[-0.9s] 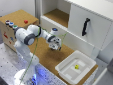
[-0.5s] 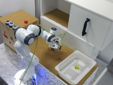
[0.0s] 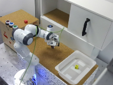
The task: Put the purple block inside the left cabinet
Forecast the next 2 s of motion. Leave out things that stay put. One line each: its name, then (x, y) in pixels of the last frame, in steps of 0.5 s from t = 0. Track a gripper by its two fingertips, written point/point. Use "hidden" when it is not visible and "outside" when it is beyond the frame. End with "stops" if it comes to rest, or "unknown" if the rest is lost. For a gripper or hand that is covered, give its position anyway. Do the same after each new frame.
gripper: (54, 44)/(52, 44) (52, 31)/(49, 32) (50, 20)/(48, 20) (55, 16)/(53, 15) (58, 16)/(56, 15)

